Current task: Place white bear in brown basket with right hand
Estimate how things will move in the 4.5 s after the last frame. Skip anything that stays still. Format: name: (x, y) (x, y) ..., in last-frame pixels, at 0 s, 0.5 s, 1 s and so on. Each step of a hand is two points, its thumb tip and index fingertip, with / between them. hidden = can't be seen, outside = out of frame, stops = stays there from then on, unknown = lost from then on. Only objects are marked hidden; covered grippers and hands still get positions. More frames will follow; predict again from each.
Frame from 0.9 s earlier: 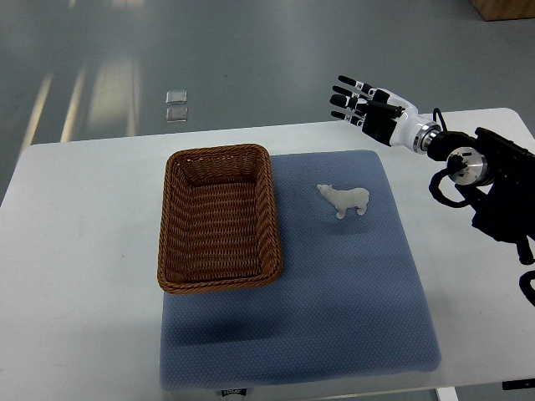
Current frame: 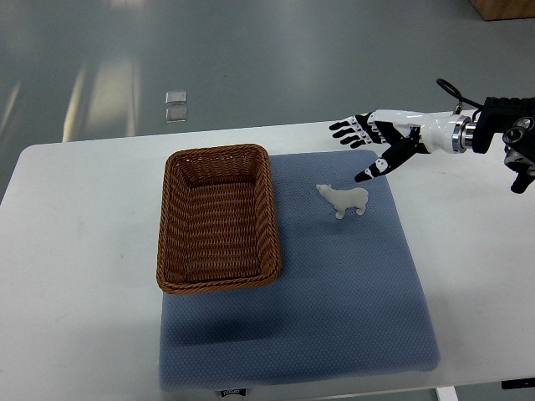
white toy bear: (344, 200) (344, 200) (344, 200) (310, 179) (262, 181) (220, 206) stops
black and white robot hand: (356, 179)/(330, 128) (349, 217)/(315, 168) (352, 213)/(323, 174) (317, 189)/(297, 154) (270, 191)/(252, 162) (248, 200)/(232, 174) (288, 164)/(292, 130) (312, 138)/(325, 104) (320, 127)/(333, 96) (318, 126)/(331, 96)

